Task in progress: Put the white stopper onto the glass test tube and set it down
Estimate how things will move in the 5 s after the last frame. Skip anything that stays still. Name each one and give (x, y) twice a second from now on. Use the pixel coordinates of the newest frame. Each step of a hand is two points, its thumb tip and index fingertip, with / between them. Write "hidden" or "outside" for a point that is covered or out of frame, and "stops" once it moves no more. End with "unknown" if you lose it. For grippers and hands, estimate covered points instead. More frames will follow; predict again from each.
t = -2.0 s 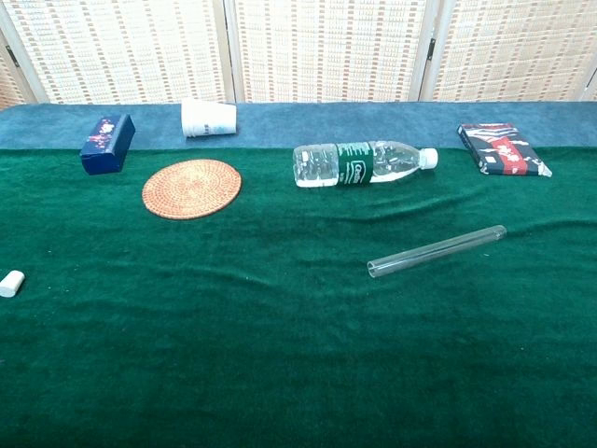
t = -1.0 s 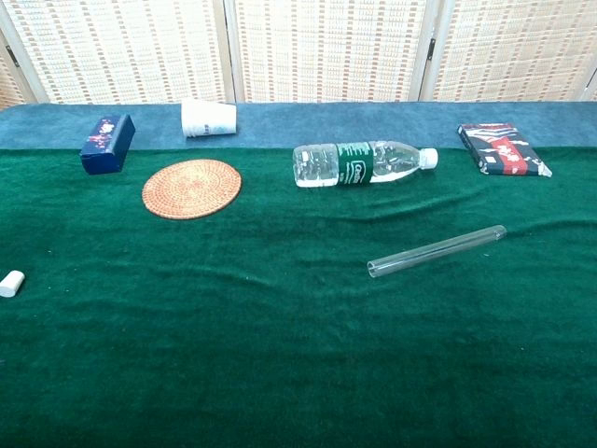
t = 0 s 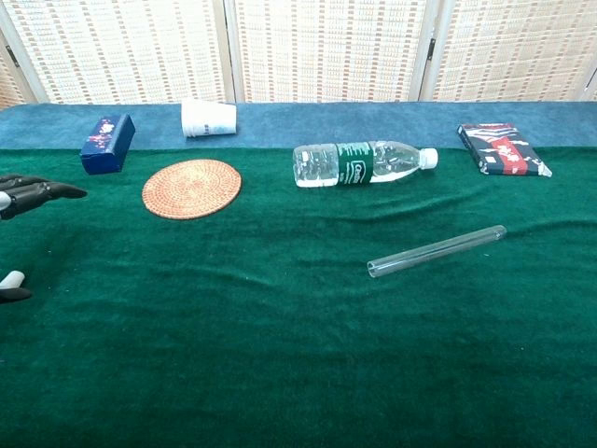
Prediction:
white stopper: (11, 284) (11, 284) (7, 273) (3, 258) (2, 256) (2, 256) (2, 256) (2, 256) (2, 256) (2, 256) (4, 247)
left robot hand: (30, 294)/(86, 193) (22, 295)/(74, 199) (16, 278)/(63, 187) (12, 248)/(54, 164) (5, 241)/(43, 162) (0, 239)/(35, 173) (8, 253)/(33, 225) (5, 260)/(24, 237) (0, 257)/(12, 242) (0, 256)/(7, 245) (0, 248)/(9, 236)

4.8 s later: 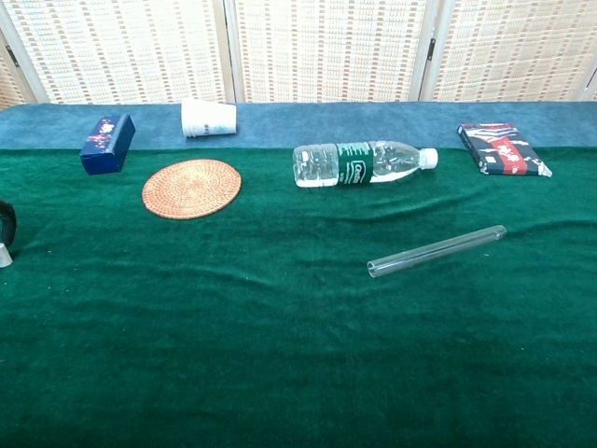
white stopper: (2, 256) (8, 234) (10, 225) (0, 231) (1, 237) (0, 236) (0, 225) (8, 162) (64, 108) (121, 85) (140, 87)
glass test tube: (437, 251) (437, 251) (437, 251) (437, 251) (437, 251) (436, 251) (432, 248) (404, 231) (318, 214) (245, 190) (224, 171)
left robot hand: (0, 256)/(7, 245) (1, 237)/(14, 222) (2, 229)/(16, 213) (0, 232)/(2, 217) (0, 239)/(4, 222) (0, 238)/(2, 222) (0, 227)/(0, 211) (0, 165)/(7, 148) (50, 111)/(62, 92) (107, 87)/(119, 67) (127, 89)/(140, 68)
right robot hand: outside outside (578, 231)/(537, 190) (479, 250)/(453, 231) (454, 248)/(432, 231) (451, 251)/(434, 236) (444, 251)/(432, 238) (419, 239)/(407, 222) (333, 232)/(327, 215) (262, 213)/(260, 198) (242, 195)/(240, 181)

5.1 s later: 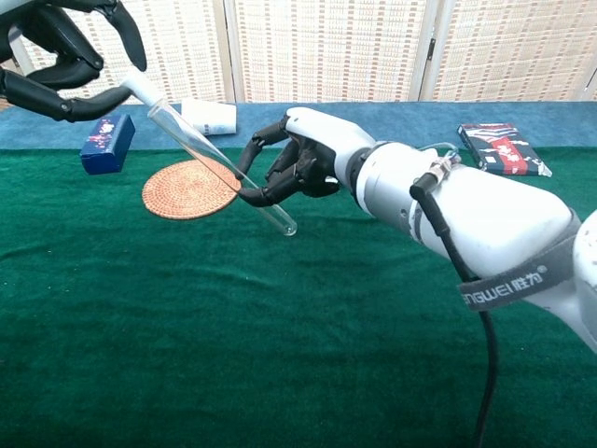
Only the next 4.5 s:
white stopper: (143, 88) (140, 88) (139, 91) (143, 95) (146, 98) (145, 101) (120, 153) (179, 218) (206, 260) (208, 267)
glass test tube: (222, 168) (218, 166) (217, 167) (213, 168) (208, 172) (207, 175) (214, 181) (264, 222) (285, 251) (284, 255)
left robot hand: (129, 91)/(143, 69) (127, 92)/(140, 71) (128, 95)/(140, 73) (132, 99)/(144, 77) (136, 103)/(150, 82) (136, 105)/(152, 89) (129, 117)/(163, 7) (97, 121)/(123, 11) (79, 127)/(101, 16) (59, 130)/(79, 23)
right robot hand: (240, 192)/(238, 178) (237, 191)/(236, 177) (234, 191)/(234, 177) (227, 191)/(228, 177) (218, 193)/(219, 179) (216, 194)/(218, 181) (229, 196)/(229, 181) (277, 231)/(275, 216) (297, 258)/(295, 242) (309, 248)/(296, 218)

